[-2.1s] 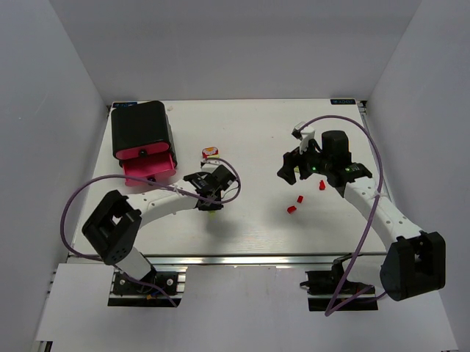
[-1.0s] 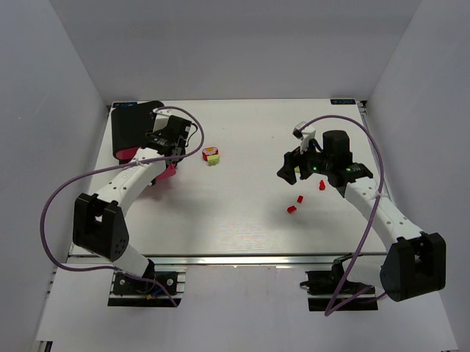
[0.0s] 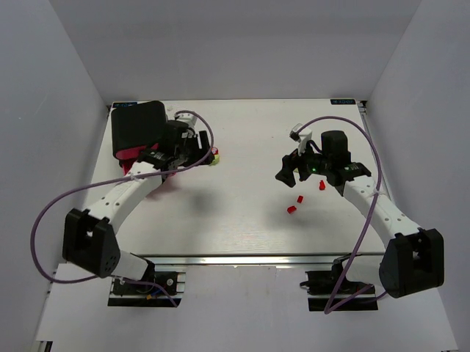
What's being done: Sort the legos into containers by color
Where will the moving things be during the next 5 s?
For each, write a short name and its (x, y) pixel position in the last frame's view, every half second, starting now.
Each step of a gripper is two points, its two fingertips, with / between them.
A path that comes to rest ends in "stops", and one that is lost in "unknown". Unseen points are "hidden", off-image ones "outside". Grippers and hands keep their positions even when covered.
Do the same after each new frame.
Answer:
large rounded red lego: (210, 153) hidden hidden hidden (223, 174) (246, 188) (254, 194) (259, 192) (262, 191) (270, 181) (274, 180)
robot's left gripper: (196, 158)/(214, 157) (205, 170)/(225, 168) (204, 161)/(222, 160) (207, 160)/(219, 159) (216, 175)/(228, 175) (239, 196)/(247, 202) (245, 195)/(253, 203) (251, 192)/(259, 201) (251, 191)/(259, 201) (246, 191)/(254, 201) (205, 178)/(218, 182)
robot's right gripper: (276, 176)/(289, 163) (277, 175)/(290, 163) (277, 175)/(290, 163) (277, 175)/(290, 163) (274, 176)/(287, 164) (255, 183)/(265, 183) (252, 183)/(264, 187) (253, 185)/(260, 188) (257, 184)/(261, 186) (266, 175)/(269, 178) (270, 176)/(276, 178)

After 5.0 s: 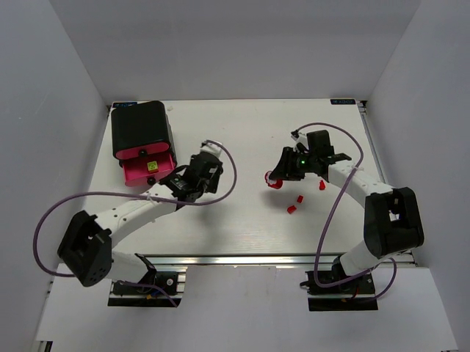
lime green lego brick: hidden hidden hidden hidden hidden hidden (297, 169) (297, 169) (284, 159) (230, 143) (171, 159)
large rounded red lego: (274, 180) (272, 183) (271, 183) (272, 184) (274, 184) (280, 181) (285, 177) stops
robot's left gripper: (200, 176)/(213, 180) (151, 156)/(165, 153) (147, 161)/(165, 157) (158, 157)/(163, 156) (167, 169)/(185, 169) (167, 168)/(185, 169) (165, 166)/(183, 168) (165, 166)/(183, 168) (164, 166)/(183, 168) (144, 166)/(165, 168) (124, 169)/(147, 167)
robot's right gripper: (270, 177)/(276, 178) (268, 180)/(274, 180) (267, 180)/(274, 180) (268, 181)/(274, 181) (270, 180)/(277, 177) (278, 173)/(293, 167) (292, 166)/(307, 165) (291, 166)/(305, 166) (293, 164)/(301, 164) (219, 142)/(221, 135) (168, 169)/(168, 161)

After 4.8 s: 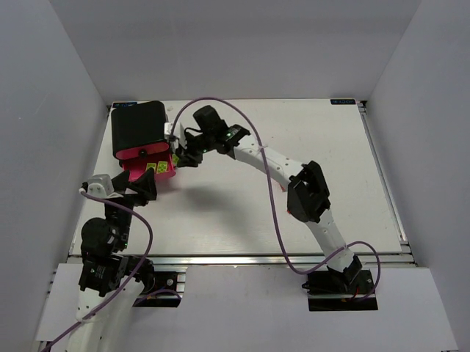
lime green lego brick: (175, 158) (160, 161) (144, 163) (140, 168) hidden hidden (137, 173) (136, 171) hidden hidden hidden
pink drawer with black knob: (149, 168) (148, 168) (148, 168) (148, 168) (148, 168) (148, 168) (148, 167) (147, 163) (146, 159) stops
robot's left gripper: (129, 168)/(151, 167) (123, 170)/(145, 168) (121, 171)/(144, 169) (121, 171)/(144, 169) (139, 167)/(139, 167) (168, 179)/(168, 179) (160, 188)/(160, 188) (158, 190)/(160, 177) (155, 187)/(158, 168) (152, 181)/(157, 161) (153, 179)/(160, 159)
robot's right gripper: (177, 165)/(177, 157) (148, 163)/(149, 155) (139, 166)/(141, 158) (134, 169)/(138, 153) (163, 144)/(163, 144) (246, 147)/(246, 147) (272, 157)/(272, 157) (275, 159)/(275, 159) stops

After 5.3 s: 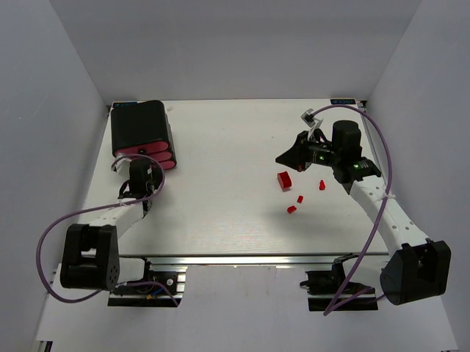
robot's left gripper: (158, 172)/(160, 169) (159, 181)/(159, 181) (149, 182)/(154, 180) (146, 183)/(148, 182) (156, 175)/(158, 175) (144, 179)/(151, 180) (149, 176)/(157, 179) (150, 174)/(159, 178) (149, 170)/(157, 175) stops

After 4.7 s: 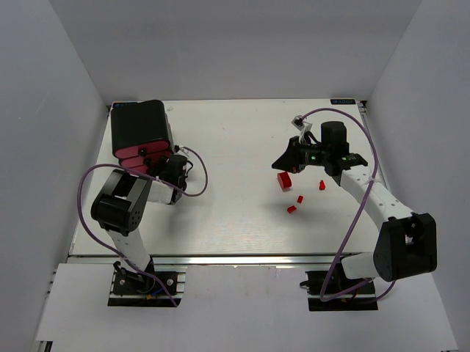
large rounded red lego: (284, 180) (284, 180) (284, 180) (284, 180) (284, 180) (284, 180) (283, 181) (238, 170) (198, 160) hidden hidden
pink drawer with black knob: (149, 165) (150, 172) stops
robot's left gripper: (148, 170)/(154, 173) (148, 179)/(154, 182) (147, 183)/(155, 186) (157, 170)/(171, 174) (238, 155)/(245, 157) (240, 167)/(258, 166) (178, 176)/(198, 175) (164, 188)/(184, 191) (152, 189)/(170, 197) stops
robot's right gripper: (272, 165)/(272, 165) (272, 165)/(272, 165) (272, 164)/(272, 164) (271, 168)/(277, 163) (283, 157)/(302, 150) (282, 172)/(294, 166) (276, 184)/(288, 178) (267, 185)/(272, 180) (182, 162)/(184, 154) (158, 173)/(160, 164) (158, 170)/(160, 162)

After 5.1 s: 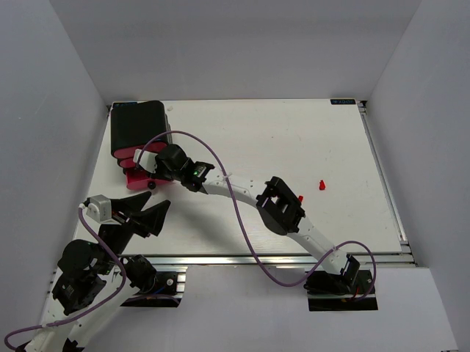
large rounded red lego: hidden hidden (153, 172) (153, 172) (153, 172) (153, 172) (153, 172) (153, 172) (153, 174) (154, 178) (156, 182)
robot's left gripper: (151, 191)/(169, 199) (152, 191)/(169, 199) (178, 192)/(183, 194) (169, 193)/(174, 193) (153, 196)/(169, 193) (135, 197)/(149, 193) stops
robot's right gripper: (157, 170)/(159, 161) (157, 169)/(159, 162) (209, 156)/(209, 156) (238, 174)/(239, 173) (235, 183)/(240, 168) (186, 178)/(182, 160) (169, 188)/(166, 172) (164, 178)/(163, 164) (166, 181)/(165, 175) (167, 185)/(167, 184) (170, 197)/(168, 184)

